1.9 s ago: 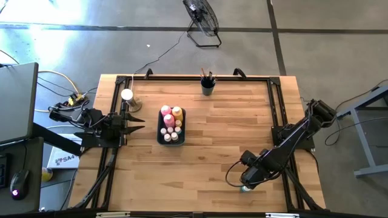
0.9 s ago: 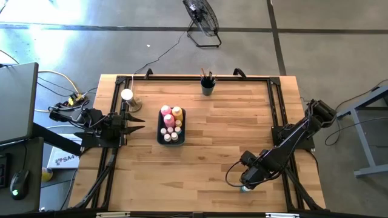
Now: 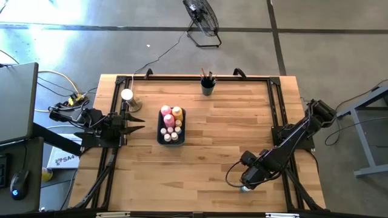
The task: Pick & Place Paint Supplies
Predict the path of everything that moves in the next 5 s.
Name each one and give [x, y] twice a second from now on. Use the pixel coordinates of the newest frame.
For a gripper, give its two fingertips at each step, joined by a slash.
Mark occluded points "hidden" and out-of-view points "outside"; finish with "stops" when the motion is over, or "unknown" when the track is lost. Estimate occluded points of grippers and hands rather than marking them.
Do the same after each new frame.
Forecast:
small purple paint bottle: hidden hidden hidden hidden [205, 148] [195, 142] [185, 134] [184, 135] [183, 137] [181, 138] [179, 137]
robot's right gripper: [251, 173]/[254, 169] [249, 171]/[252, 168] [238, 164]/[241, 160] [223, 157]/[225, 153] [209, 148]/[210, 144] [199, 143]/[200, 139] [190, 135]/[191, 131] [189, 136]/[189, 132] [187, 137]/[188, 132] [185, 139]/[185, 133] [190, 137]/[191, 132]

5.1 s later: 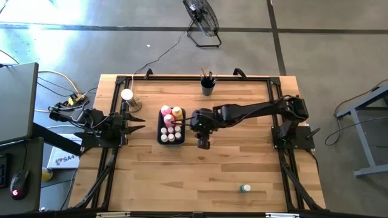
robot's left gripper: [146, 121]/[146, 126] [146, 122]/[146, 126] [146, 111]/[148, 115] [152, 113]/[154, 116] [150, 112]/[153, 115] [147, 110]/[150, 112] [144, 106]/[147, 108] [147, 110]/[150, 112] [150, 110]/[153, 113] [146, 97]/[146, 97] [152, 81]/[152, 81]
robot's right gripper: [196, 137]/[196, 132] [205, 141]/[205, 141] [205, 141]/[205, 141] stops

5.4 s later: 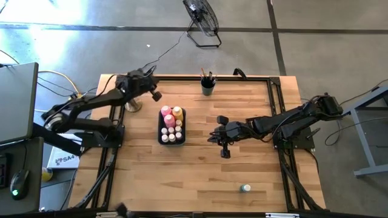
robot's left gripper: [160, 80]/[160, 80] [167, 88]/[167, 88] [170, 95]/[170, 95] [168, 97]/[168, 97] [170, 102]/[170, 102] [168, 101]/[168, 101] [169, 99]/[169, 99] [170, 94]/[170, 94] [170, 87]/[170, 87] [172, 91]/[172, 91] [176, 98]/[176, 98]

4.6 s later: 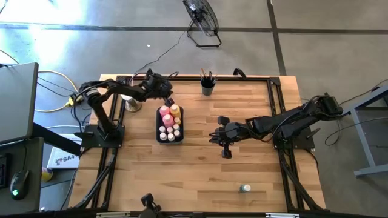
small purple paint bottle: [177, 135] [178, 139] [178, 144] [179, 148] [179, 153] [179, 160] [179, 168] [179, 175] [179, 179] stops
black tray of paint bottles: [170, 125] [170, 129] [171, 133] [171, 137] [171, 143] [171, 150] [171, 156] [171, 163] [171, 167] stops
large yellow paint bottle: [176, 112] [176, 116] [176, 120] [176, 124] [176, 129] [177, 136] [177, 143] [178, 150] [178, 153] stops
large pink paint bottle: [169, 121] [169, 125] [169, 129] [169, 133] [169, 139] [169, 146] [170, 153] [170, 160] [170, 164] stops
large magenta paint bottle: [165, 112] [165, 116] [165, 120] [166, 124] [166, 130] [166, 136] [166, 143] [166, 150] [166, 153] stops
robot's left gripper: [173, 93]/[173, 93] [176, 99]/[176, 99] [177, 104]/[177, 104] [178, 109]/[178, 109] [178, 114]/[178, 114] [179, 120]/[179, 120] [181, 126]/[181, 126] [183, 132]/[183, 132] [187, 124]/[187, 124] [195, 118]/[195, 118] [184, 118]/[184, 118]

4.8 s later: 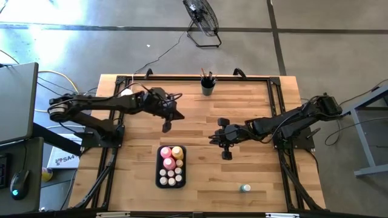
robot's left gripper: [185, 118]/[185, 118] [181, 125]/[181, 125] [167, 122]/[167, 122] [152, 126]/[152, 126] [151, 129]/[151, 129] [152, 132]/[152, 132] [154, 148]/[154, 148] [155, 160]/[155, 160] [152, 167]/[152, 167] stops
robot's right gripper: [210, 143]/[210, 143] [208, 142]/[208, 142] [206, 138]/[206, 138] [206, 143]/[206, 143] [202, 149]/[202, 149] [197, 156]/[197, 156] [195, 157]/[195, 157] [196, 159]/[196, 159] [182, 168]/[182, 168] [181, 165]/[181, 165] [179, 165]/[179, 165]

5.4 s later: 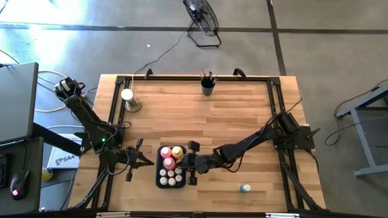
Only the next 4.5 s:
robot's right gripper: [177, 165]/[177, 165] [175, 165]/[175, 165] [173, 167]/[173, 167] [172, 164]/[172, 164] [175, 165]/[175, 165] [180, 162]/[180, 162] [181, 161]/[181, 161] [184, 162]/[184, 162] [185, 156]/[185, 156] [182, 157]/[182, 157]

